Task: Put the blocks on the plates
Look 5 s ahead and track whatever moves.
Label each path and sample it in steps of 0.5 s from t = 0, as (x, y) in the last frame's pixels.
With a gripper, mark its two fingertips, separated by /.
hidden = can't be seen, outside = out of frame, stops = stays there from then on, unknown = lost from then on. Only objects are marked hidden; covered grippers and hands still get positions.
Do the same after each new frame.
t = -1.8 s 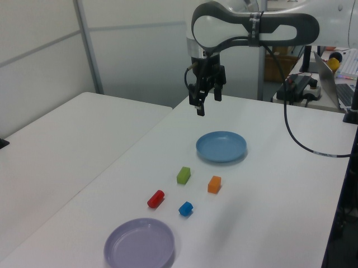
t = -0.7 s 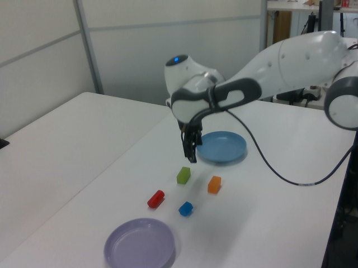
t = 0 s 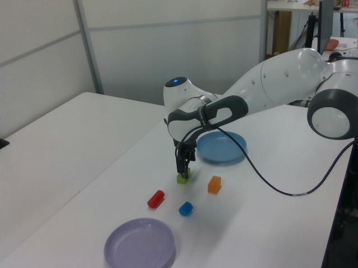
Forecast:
green block: (183, 175) (183, 175) (181, 167) (203, 153) (220, 143) (217, 150) stops
orange block: (214, 185) (214, 185) (214, 185) (214, 185) (214, 185) (214, 185) (214, 185) (214, 185) (214, 185) (215, 172) (220, 156)
gripper: (193, 161)/(186, 177) (190, 167)/(183, 181) (186, 163)/(180, 173) (217, 132)/(210, 141) (225, 139)/(217, 147) (222, 145)/(213, 156) (222, 143)/(212, 154) (213, 169)/(206, 182) (218, 179)/(211, 191) (218, 178)/(214, 186) (228, 145)/(222, 152)

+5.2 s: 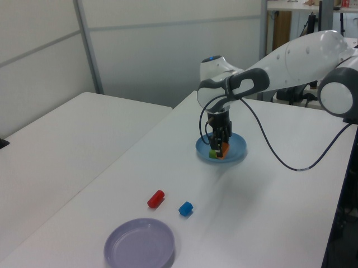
red cylinder block: (156, 199) (156, 199) (156, 199) (156, 199) (156, 199) (156, 200) (156, 200) (148, 189) (136, 213) (135, 231) (140, 239)
gripper: (226, 150)/(221, 156) (228, 151)/(222, 157) (222, 142)/(211, 153) (183, 163)/(170, 176) (166, 178)/(152, 192) (159, 190)/(146, 206) (160, 194)/(149, 208) (154, 185)/(144, 196) (134, 210)/(124, 223) (137, 227)/(129, 242) (143, 229)/(133, 247)

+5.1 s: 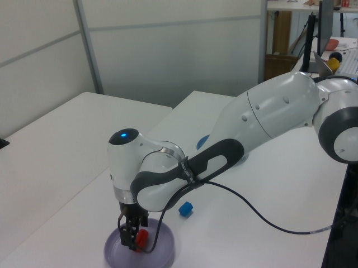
red cylinder block: (140, 240) (138, 240) (133, 240) stops
blue block: (186, 209) (186, 209) (186, 209) (186, 209) (186, 207) (174, 213) (155, 226) (152, 243) (154, 249) stops
gripper: (144, 227)/(133, 248) (172, 190)/(158, 210) (194, 187)/(182, 206) (192, 197)/(183, 214) (190, 205)/(185, 213) (179, 199)/(175, 207) (157, 219)/(152, 229) (154, 242)/(150, 253) (155, 234)/(147, 256) (160, 201)/(148, 224) (182, 145)/(169, 165)

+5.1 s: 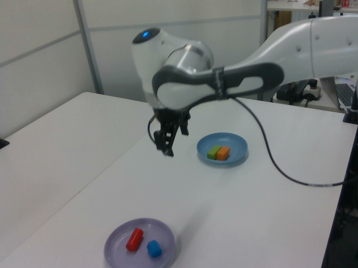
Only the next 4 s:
gripper: (186, 134)/(171, 154) (206, 107)/(192, 125) (209, 103)/(194, 118) (215, 98)/(199, 112) (219, 98)/(203, 112) (216, 104)/(200, 118) (203, 115)/(189, 130) stops

